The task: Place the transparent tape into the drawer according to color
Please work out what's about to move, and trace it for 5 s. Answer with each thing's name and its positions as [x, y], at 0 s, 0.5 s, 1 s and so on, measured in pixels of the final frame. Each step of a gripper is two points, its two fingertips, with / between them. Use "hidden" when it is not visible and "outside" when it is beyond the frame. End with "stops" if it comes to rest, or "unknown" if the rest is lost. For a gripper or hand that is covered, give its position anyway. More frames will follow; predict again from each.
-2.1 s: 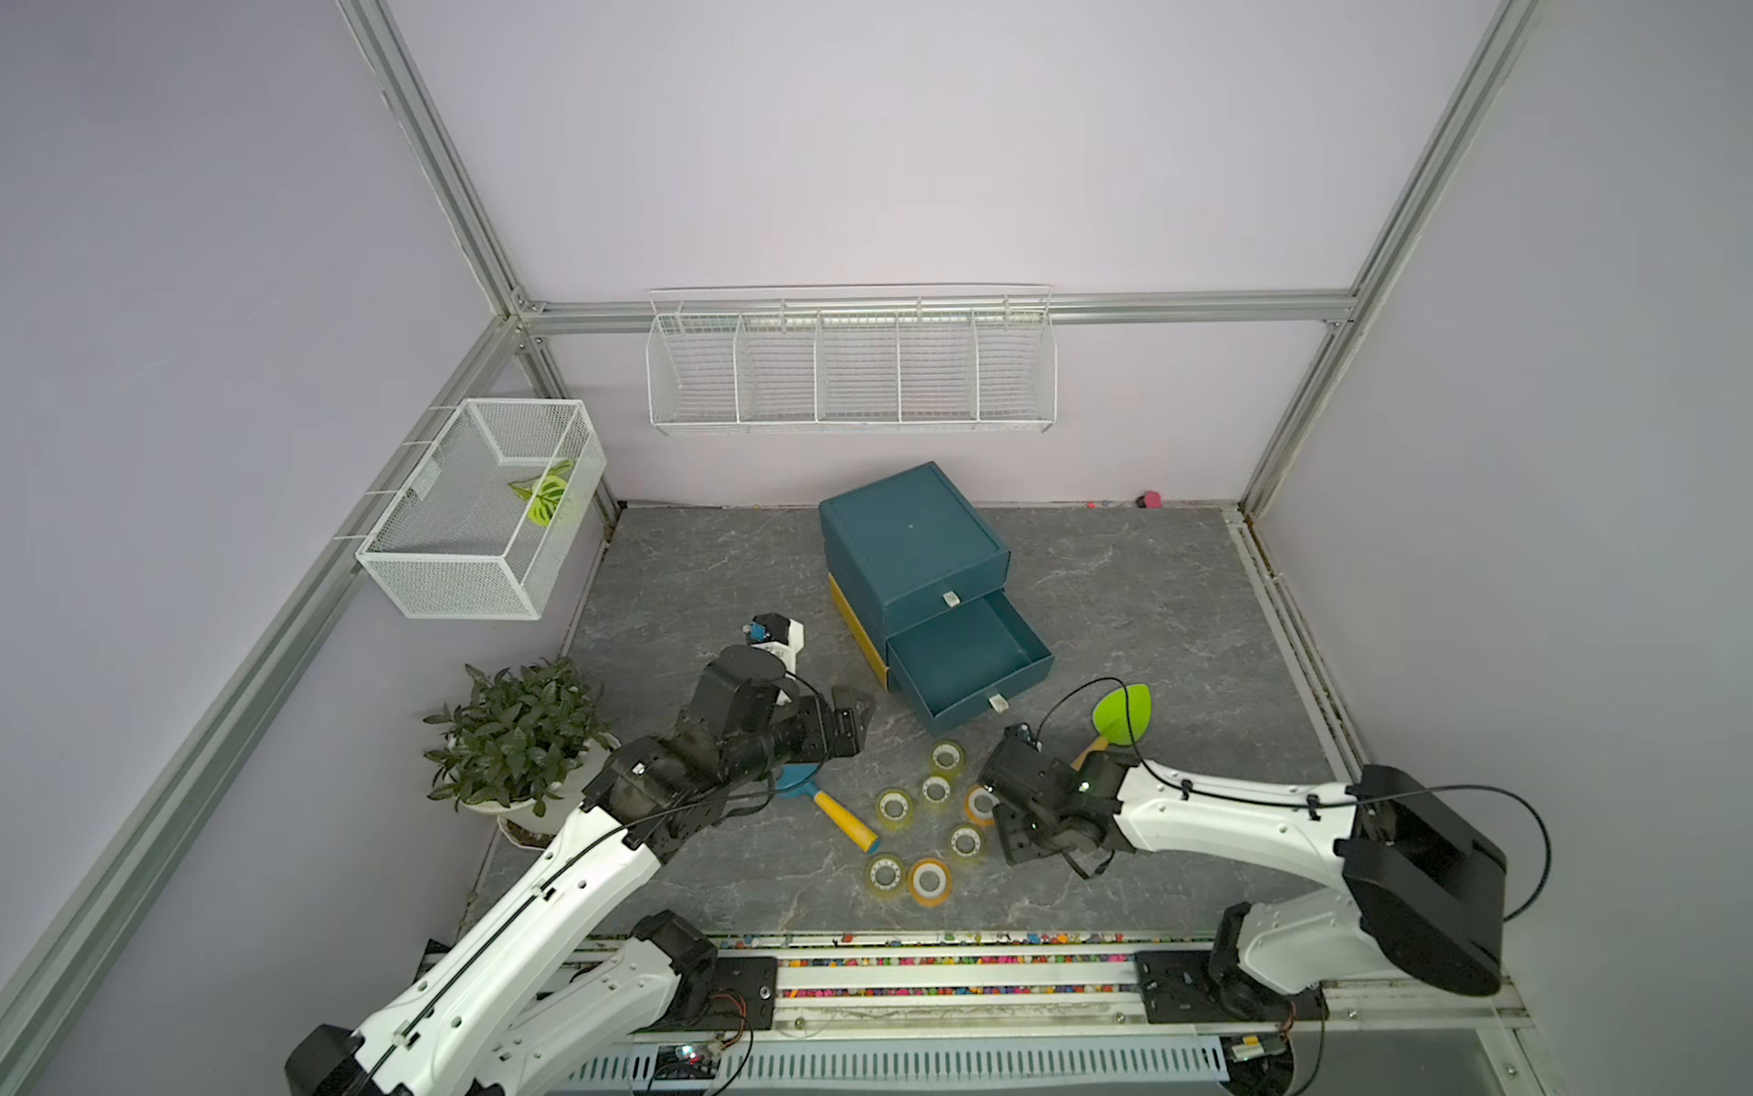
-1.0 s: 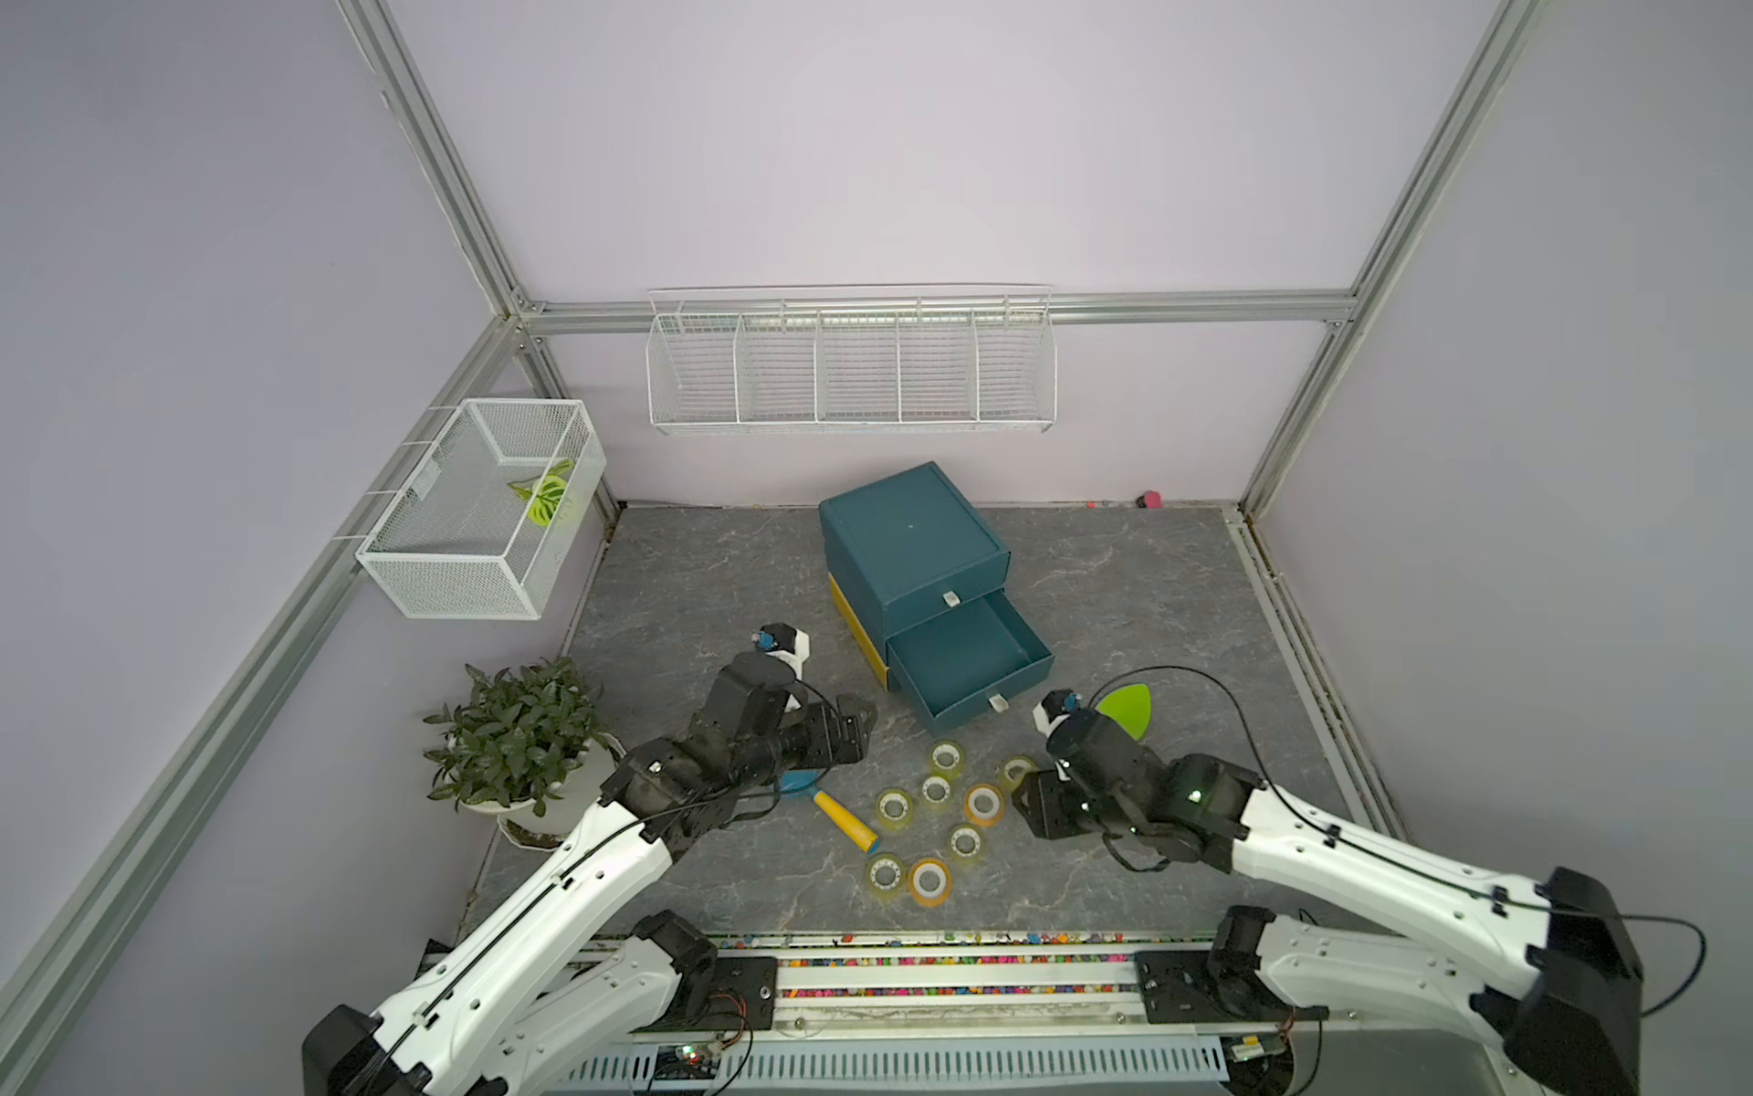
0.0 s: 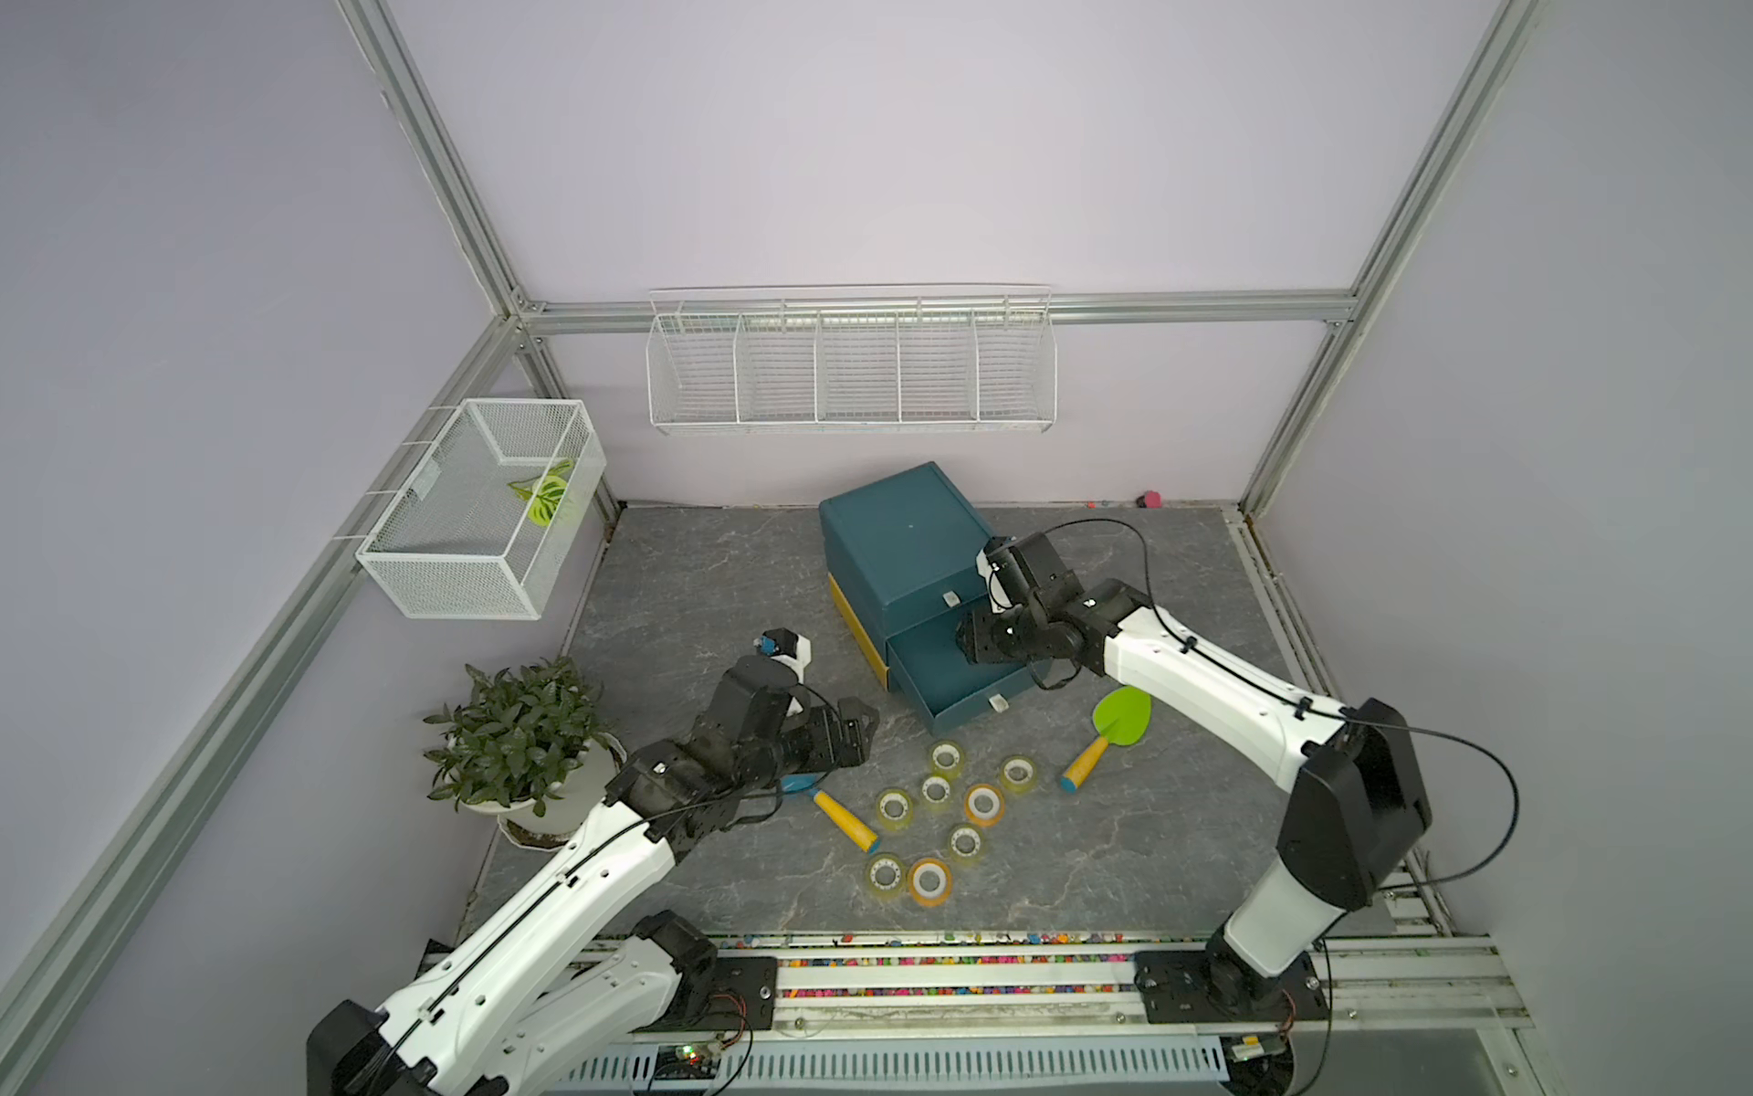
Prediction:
robot's left gripper: [809, 726]/[875, 717] [809, 727]/[875, 718] [809, 733]/[875, 724] [840, 800]/[900, 799] [856, 864]/[909, 876] [854, 873]/[904, 887] [857, 871]/[895, 883] [862, 866]/[876, 870] [906, 707]/[921, 710] [963, 640]/[977, 644] [951, 633]/[988, 643]
robot's right gripper: [959, 639]/[990, 637] [951, 639]/[992, 637] [978, 659]/[1018, 654] [1015, 756]/[1055, 748] [1027, 764]/[1068, 757] [1029, 765]/[1069, 759] [1030, 764]/[1071, 759] [1031, 763]/[1072, 758] [1036, 758]/[1078, 755] [1048, 754]/[1091, 753] [1050, 752]/[1094, 752]

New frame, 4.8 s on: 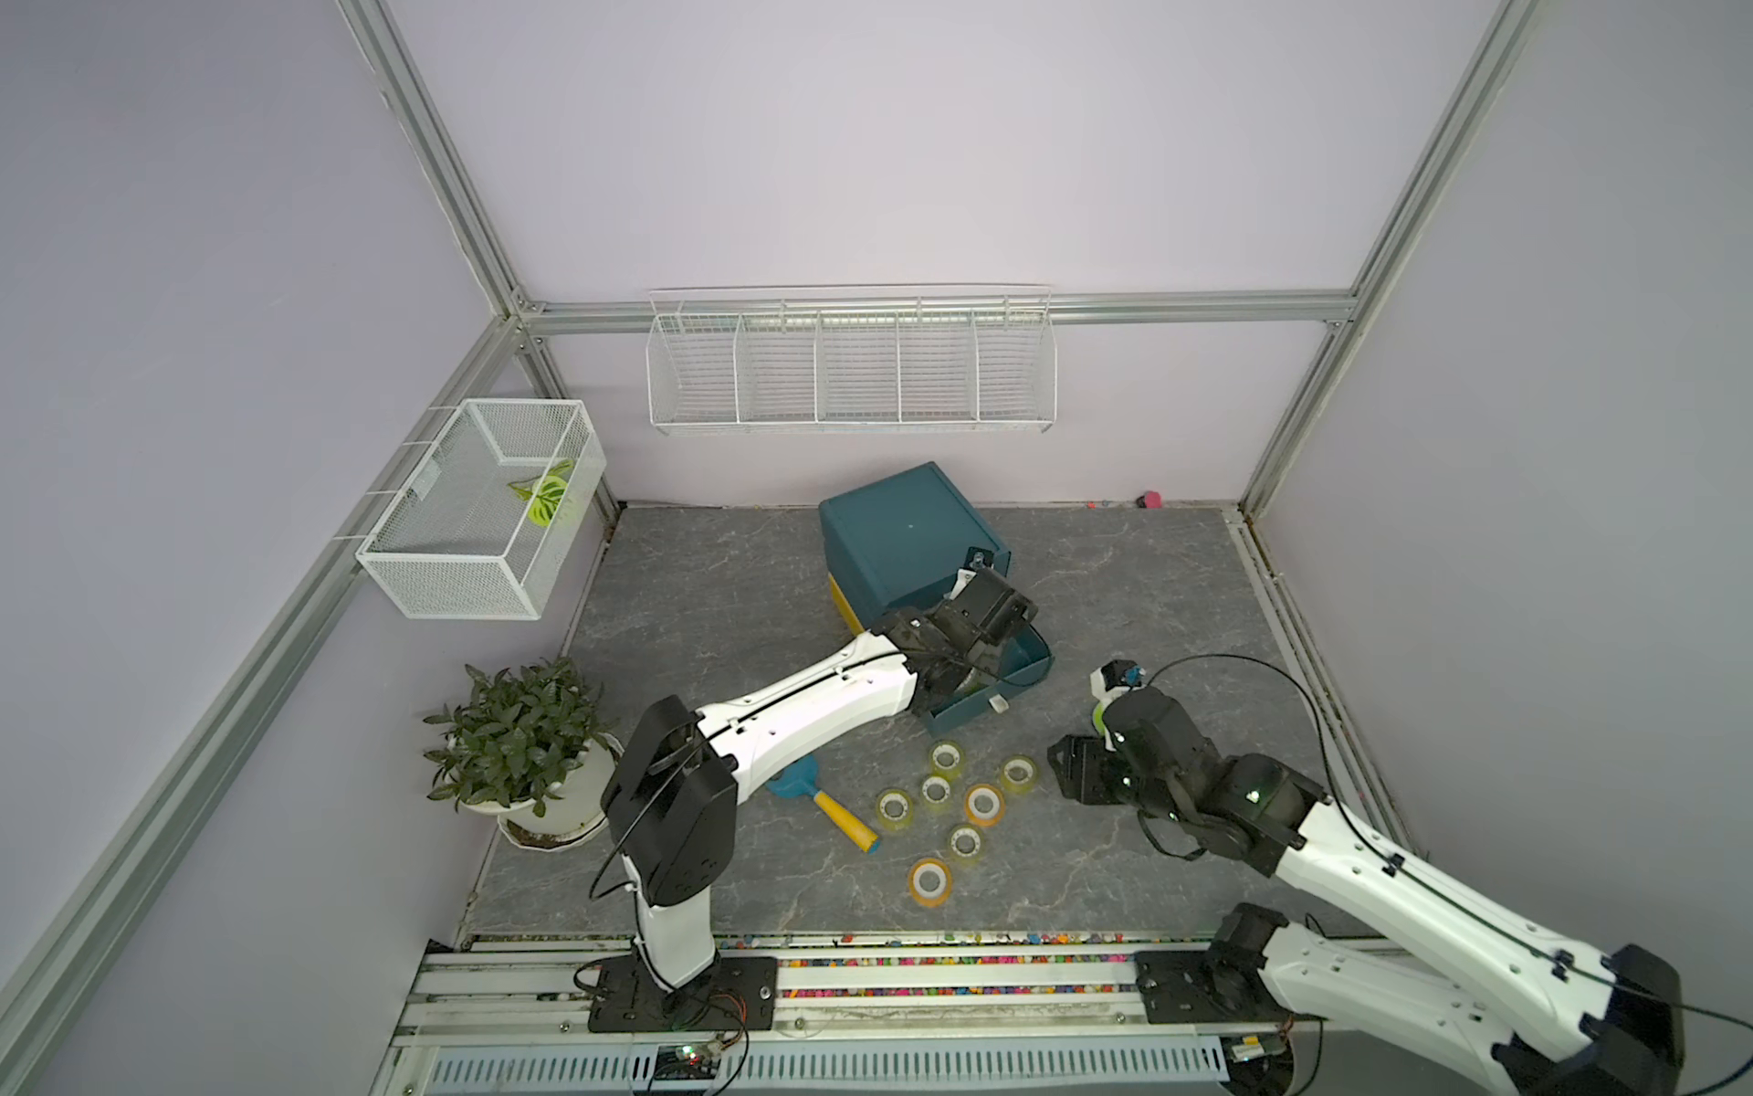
yellow-green tape roll: [964, 841] [964, 841] [964, 841] [964, 841] hidden hidden [967, 775] [993, 700] hidden hidden hidden
robot's left gripper: [957, 635]/[980, 641] [940, 619]/[997, 631] [864, 691]/[939, 705] [813, 727]/[886, 731] [806, 736]/[880, 739] [802, 738]/[876, 740] [800, 749]/[873, 750] [800, 758]/[873, 758] [805, 762]/[877, 763] [811, 769]/[883, 770] [818, 771]/[890, 774]
robot's right gripper: [1050, 754]/[1093, 753] [1051, 757]/[1095, 756] [1026, 805]/[1066, 797] [959, 862]/[997, 836] [944, 857]/[982, 831] [953, 859]/[984, 837] [949, 832]/[975, 813] [1000, 699]/[1029, 691] [992, 653]/[1020, 649] stops

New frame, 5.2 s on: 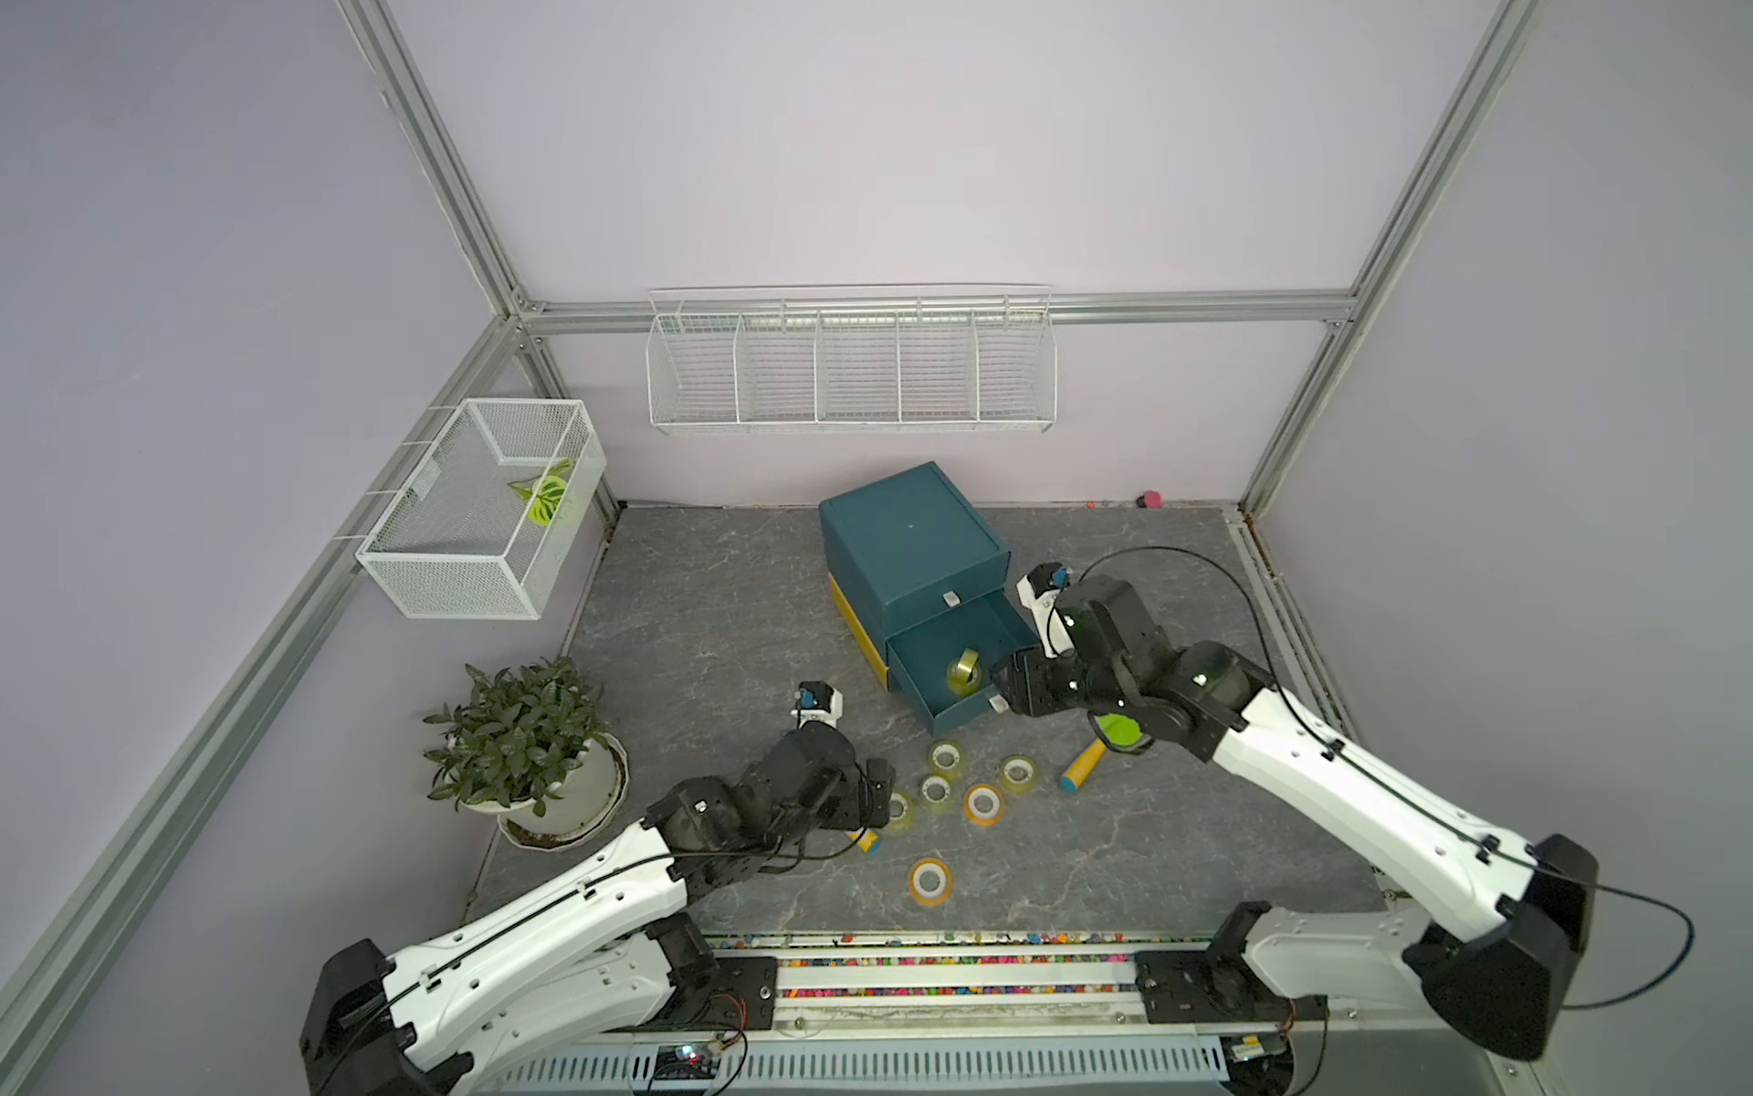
yellow-green tape roll: [893, 808] hidden hidden hidden hidden hidden hidden hidden [937, 701] stops
robot's left gripper: [820, 772]/[892, 775] [833, 779]/[901, 784] [854, 803]/[910, 815] [869, 809]/[914, 823] [871, 807]/[905, 818] [889, 715]/[926, 724] [922, 661]/[957, 670] [918, 653]/[966, 666] [876, 677]/[938, 690] [844, 729]/[905, 737] [838, 737]/[899, 745]
robot's right gripper: [991, 673]/[1029, 664] [1009, 767]/[1045, 754] [1021, 774]/[1057, 763] [1025, 769]/[1062, 759] [1027, 767]/[1064, 757] [1036, 762]/[1073, 753] [1045, 758]/[1084, 751] [1045, 758]/[1086, 750] [1030, 779]/[1065, 773] [1021, 791]/[1053, 787] [1083, 771]/[1114, 775]

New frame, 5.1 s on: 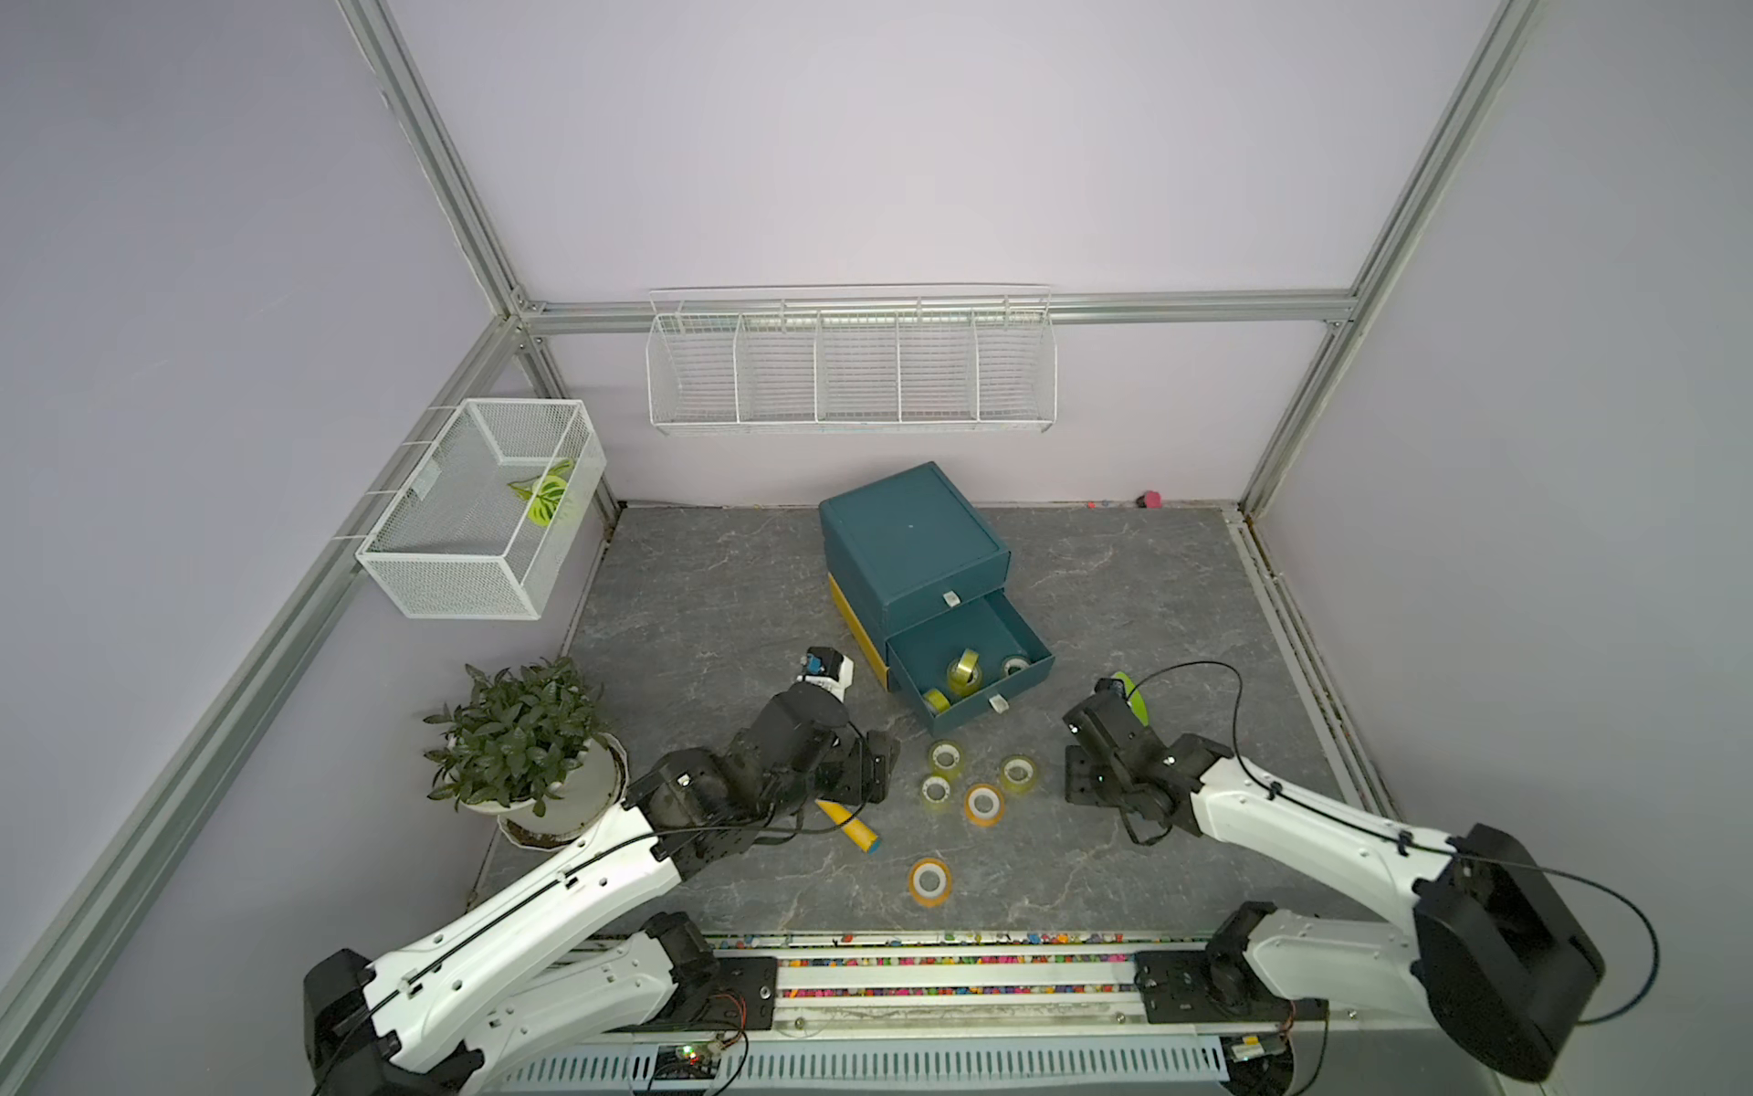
yellow-green tape roll: [1016, 775] [1016, 775] hidden hidden hidden hidden [1035, 685] hidden [994, 658] stops
robot's left gripper: [834, 740]/[896, 748] [822, 750]/[884, 756] [821, 753]/[883, 760] [823, 755]/[885, 762] [823, 758]/[884, 764] [825, 770]/[886, 774] [830, 775]/[891, 779] [840, 782]/[899, 787] [846, 784]/[906, 790] [879, 797]/[934, 812] [909, 799]/[953, 820]
robot's right gripper: [1068, 771]/[1108, 773] [1000, 782]/[1045, 772] [992, 773]/[1037, 762] [990, 778]/[1035, 768] [1000, 769]/[1031, 765] [1038, 756]/[1069, 754] [1003, 652]/[1035, 648] [985, 637]/[1018, 633] [987, 629]/[1029, 626] [1028, 696]/[1067, 694] [1044, 705]/[1082, 703]

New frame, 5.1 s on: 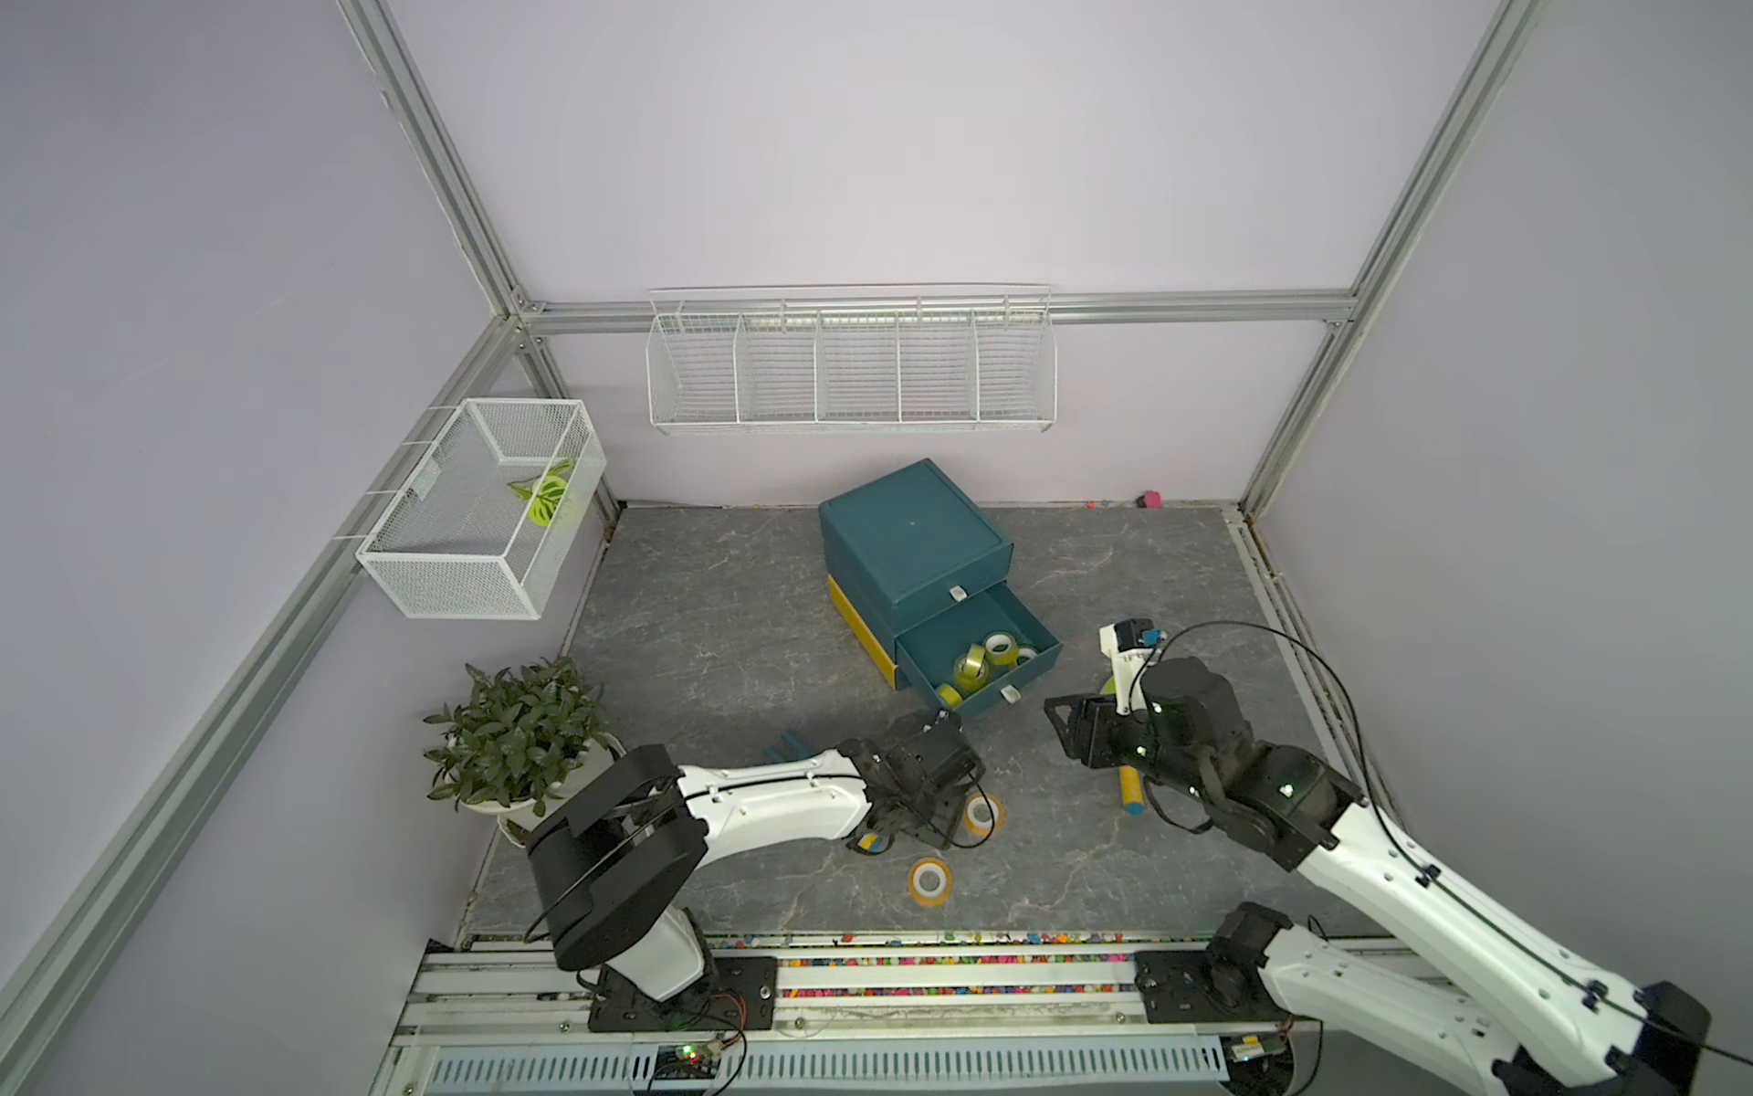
robot's left gripper: [910, 798]/[952, 818] [906, 791]/[946, 809] [913, 791]/[939, 802] [881, 789]/[909, 799] [921, 670]/[952, 678] [919, 663]/[947, 669] [913, 651]/[972, 661] [854, 690]/[925, 700] [803, 722]/[874, 726] [798, 726]/[869, 730] [794, 733]/[865, 736]
robot's right gripper: [1046, 705]/[1084, 702] [1051, 702]/[1089, 700] [1053, 701]/[1091, 699] [1055, 703]/[1092, 701] [1057, 706]/[1094, 706] [1063, 708]/[1101, 708] [1059, 712]/[1098, 711] [1005, 788]/[1044, 771] [945, 804]/[987, 780] [937, 789]/[981, 771] [924, 772]/[964, 758]

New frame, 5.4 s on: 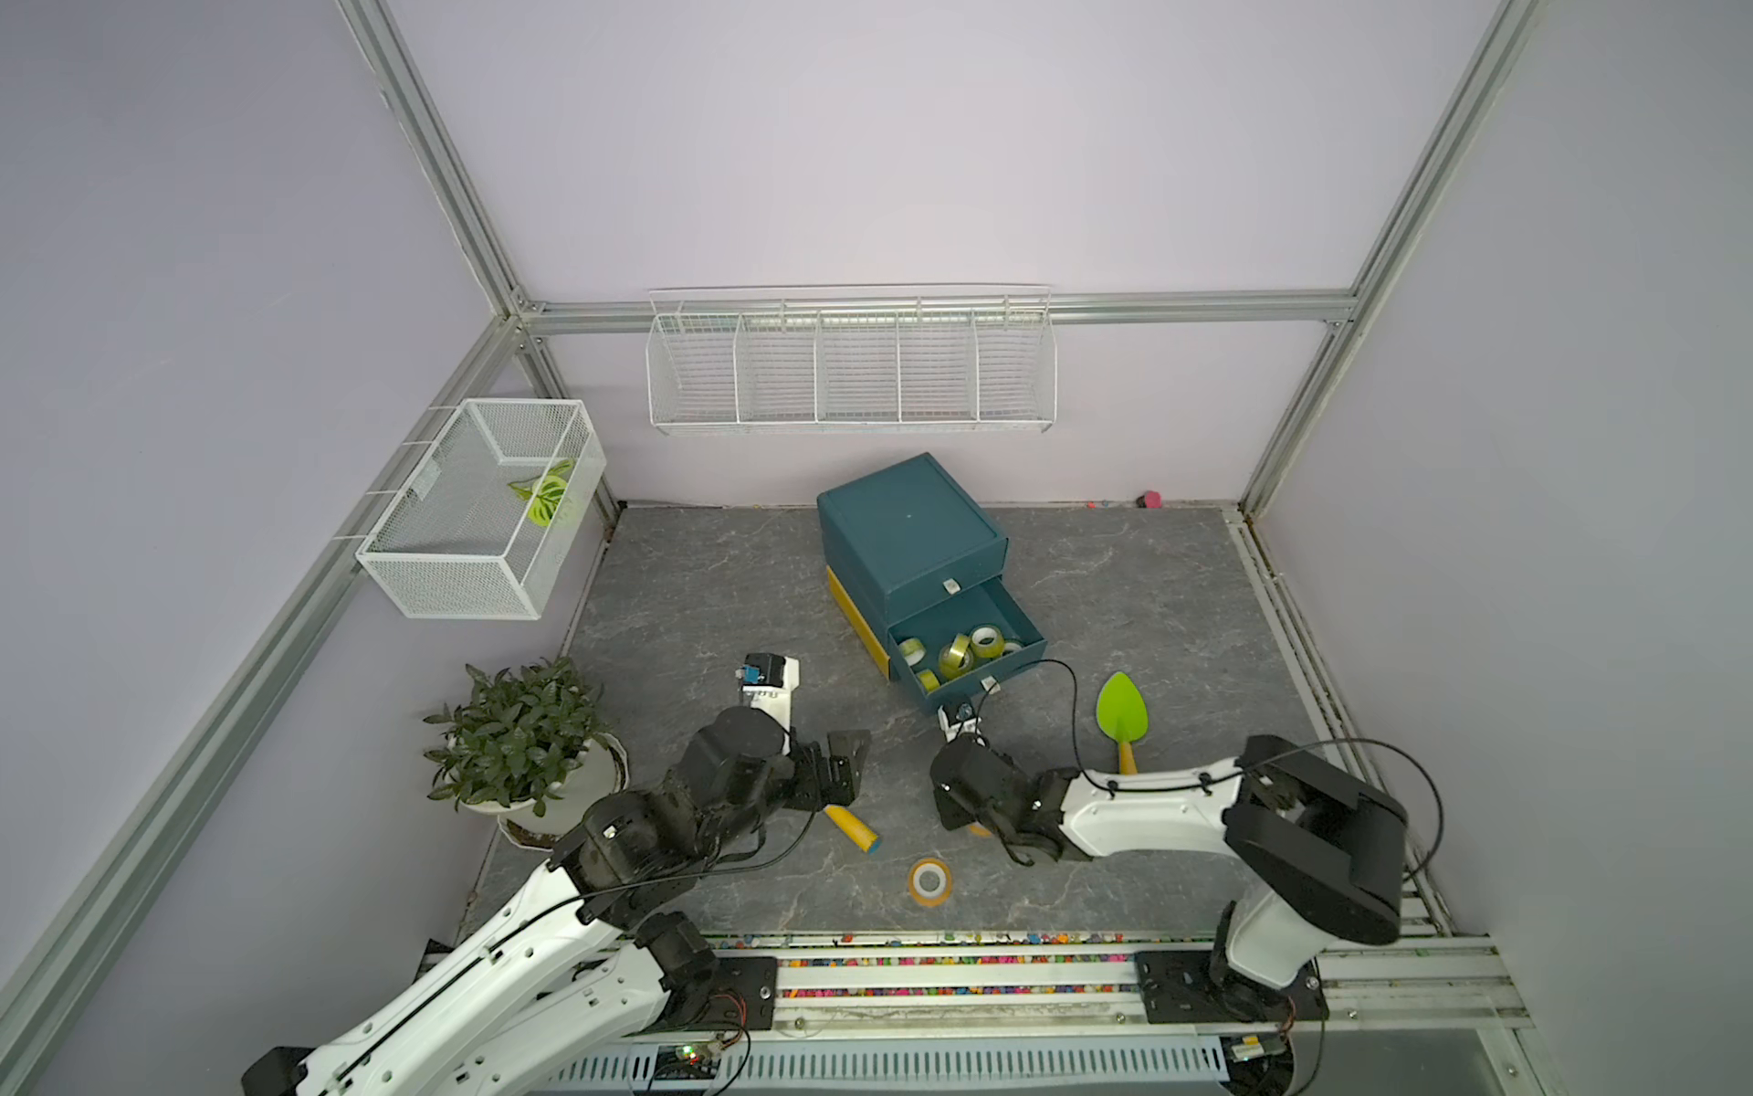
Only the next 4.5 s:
yellow-green tape roll: [953, 663] [953, 663] [953, 663] [953, 663] [953, 663] [953, 663] [951, 658] [938, 633] [929, 614] hidden
yellow-green tape roll: [929, 682] [929, 682] [929, 682] [929, 682] [929, 682] [929, 682] [926, 677] [910, 653] [898, 633] hidden
yellow-green tape roll: [986, 641] [986, 641] [986, 641] [986, 641] [986, 641] [986, 641] [983, 637] [965, 618] [950, 603] hidden
yellow-green tape roll: hidden hidden [1033, 658] hidden hidden hidden [1011, 640] [987, 618] [967, 600] hidden
teal drawer: [964, 644] [964, 644] [964, 644] [964, 644] [964, 644] [964, 644] [961, 641] [944, 624] [930, 610] [926, 606]
robot's left gripper: [795, 733]/[867, 737] [802, 742]/[873, 745] [807, 745]/[877, 747] [811, 744]/[881, 746] [813, 744]/[883, 747] [821, 689]/[895, 690] [833, 578]/[905, 568] stops
robot's right gripper: [934, 776]/[963, 767] [954, 767]/[979, 754] [1018, 658]/[1047, 654] [998, 642]/[1028, 639] [989, 635]/[1031, 631] [1011, 646]/[1046, 642] [1005, 700]/[1033, 699] [959, 675]/[985, 674] [934, 635]/[957, 637] [932, 627]/[957, 631]

